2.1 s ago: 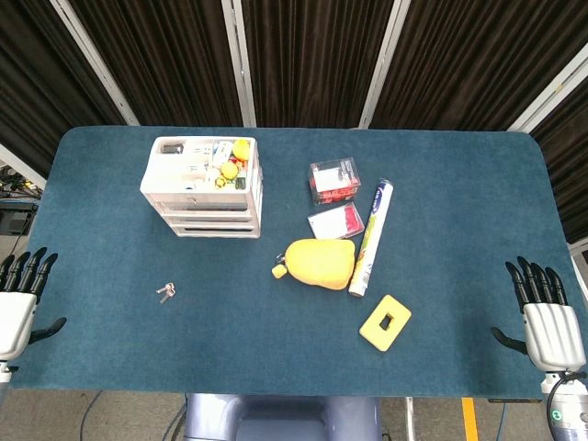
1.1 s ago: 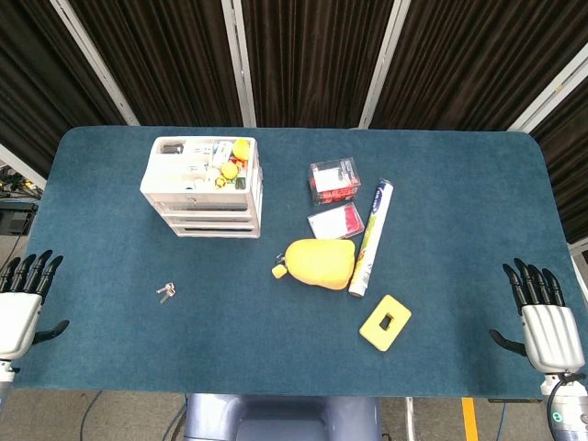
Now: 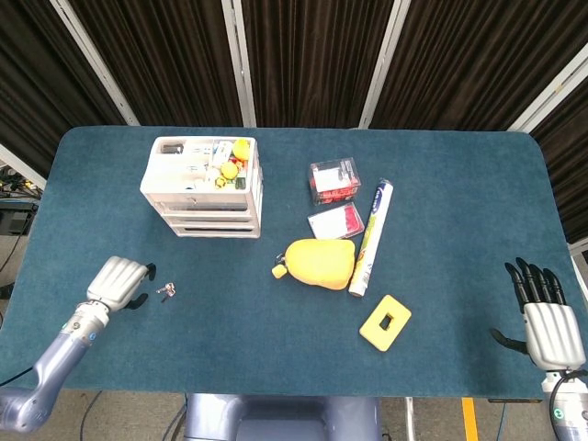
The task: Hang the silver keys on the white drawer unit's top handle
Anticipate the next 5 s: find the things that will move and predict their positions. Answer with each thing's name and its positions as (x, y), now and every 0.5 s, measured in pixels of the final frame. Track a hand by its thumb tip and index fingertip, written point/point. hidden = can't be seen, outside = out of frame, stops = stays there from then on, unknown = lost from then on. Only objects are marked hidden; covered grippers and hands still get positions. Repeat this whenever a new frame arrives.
left robot hand: (147, 295)/(153, 277) (163, 292)/(168, 277) (170, 290)/(176, 278) (168, 289)/(173, 278) (169, 291)/(173, 283) (169, 290)/(172, 284) (169, 289)/(171, 282) (171, 264)/(174, 257) (176, 235)/(179, 227) (181, 224)/(183, 217) (182, 224)/(187, 217)

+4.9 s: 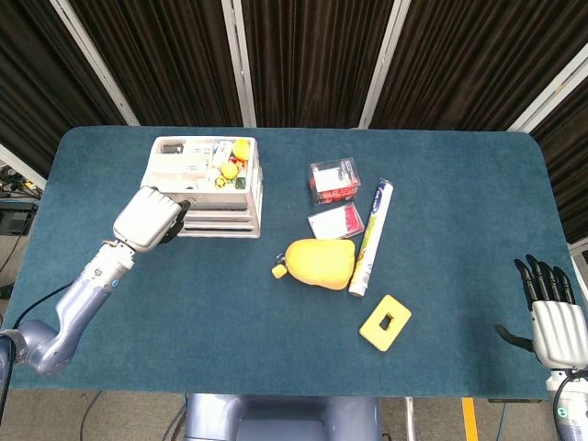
left robot hand: (182, 224)/(184, 217) (185, 225)/(198, 216) (191, 232)/(203, 236) (188, 222)/(198, 224) (189, 216)/(199, 218) (194, 213)/(203, 215) (197, 213)/(206, 216) (198, 211)/(207, 214) (197, 210)/(207, 213) (198, 210)/(208, 213) (197, 204)/(209, 207)

